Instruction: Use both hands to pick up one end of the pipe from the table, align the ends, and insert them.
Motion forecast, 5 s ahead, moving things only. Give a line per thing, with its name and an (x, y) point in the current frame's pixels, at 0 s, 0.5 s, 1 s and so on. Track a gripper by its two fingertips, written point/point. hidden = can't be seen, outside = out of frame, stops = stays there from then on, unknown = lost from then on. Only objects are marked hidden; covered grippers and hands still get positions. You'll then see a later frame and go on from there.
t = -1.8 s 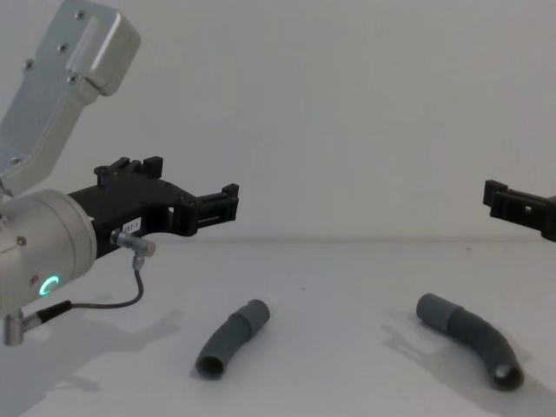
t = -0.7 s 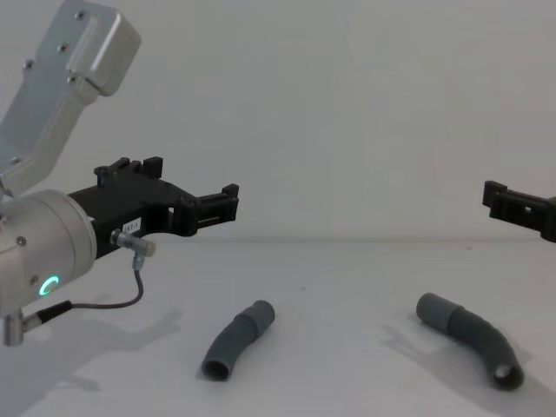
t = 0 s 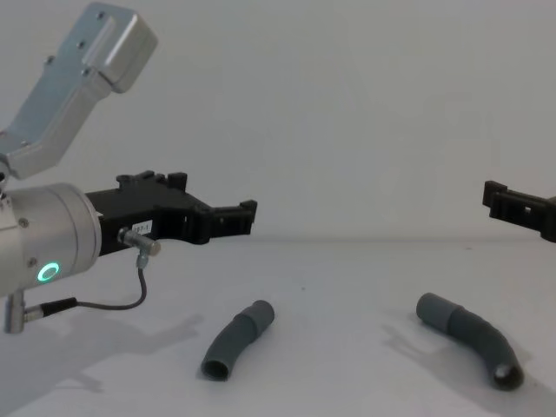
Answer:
gray hose with white connector: (240, 337) (240, 337) (240, 337) (240, 337) (240, 337) (240, 337) (239, 337) (234, 334) (227, 330) stops
left gripper: (249, 216)/(178, 186) (261, 250)/(196, 223) (268, 288)/(211, 265) (268, 301)/(217, 276) (268, 314)/(223, 287) (267, 326)/(228, 298) (264, 333)/(228, 304) (257, 330)/(233, 309) (248, 325)/(235, 312) stops
right gripper: (489, 194)/(554, 172) (489, 194)/(554, 172) (489, 194)/(554, 172) (489, 194)/(554, 172) (489, 194)/(554, 172) (489, 194)/(554, 172) (489, 194)/(554, 172) (489, 194)/(554, 172) (487, 194)/(554, 175) (477, 207)/(546, 191) (466, 248)/(526, 226)

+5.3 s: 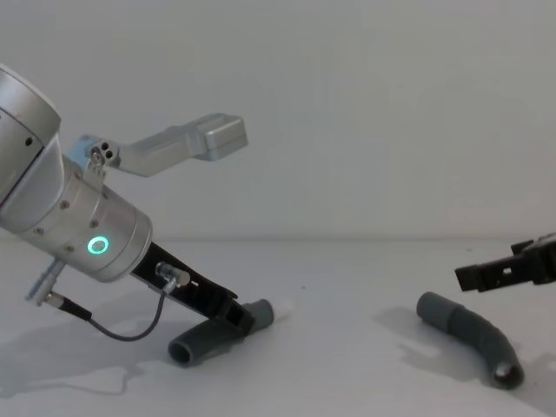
gray hose with white connector: (227, 330) (227, 330) (227, 330) (227, 330) (227, 330) (227, 330) (227, 330) (229, 325) (236, 299) (245, 260) (254, 221)
gray hose with gray socket: (475, 336) (475, 336) (475, 336) (475, 336) (473, 336) (470, 336) (471, 338) (475, 332) (479, 307) (485, 274) (491, 241)
left gripper: (248, 325)/(235, 312) (248, 325)/(235, 312) (248, 325)/(235, 312) (248, 325)/(235, 312) (248, 325)/(235, 312) (248, 325)/(235, 312) (248, 325)/(235, 312) (251, 321)/(238, 308) (256, 297)/(243, 281) (262, 261)/(249, 242) (269, 225)/(256, 202)
right gripper: (462, 279)/(518, 254) (463, 301)/(517, 275) (456, 321)/(509, 294) (447, 338)/(499, 308) (445, 343)/(491, 316) (449, 343)/(485, 321) (457, 340)/(477, 325) (462, 332)/(476, 318) (468, 309)/(481, 292) (478, 279)/(487, 259) (487, 249)/(493, 225)

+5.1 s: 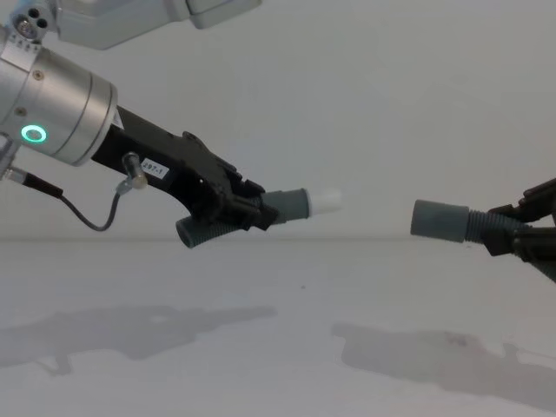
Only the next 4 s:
gray hose with white connector: (256, 213) (261, 213) (270, 216) (278, 219) (280, 222) (283, 224) (284, 227) (285, 228) (289, 228)
gray hose with gray socket: (492, 235) (481, 232) (472, 232) (468, 235) (469, 236) (469, 237) (468, 236) (467, 235) (462, 233)
left gripper: (270, 218)/(257, 195) (274, 219)/(263, 193) (282, 222)/(272, 196) (290, 226)/(280, 198) (291, 228)/(282, 201) (293, 231)/(284, 204) (295, 234)/(285, 206) (296, 236)/(287, 208) (300, 236)/(290, 207)
right gripper: (489, 243)/(494, 218) (481, 244)/(480, 214) (467, 243)/(465, 213) (460, 245)/(459, 216) (459, 246)/(458, 217) (458, 247)/(457, 218) (456, 244)/(455, 217) (453, 242)/(453, 215) (445, 239)/(446, 212)

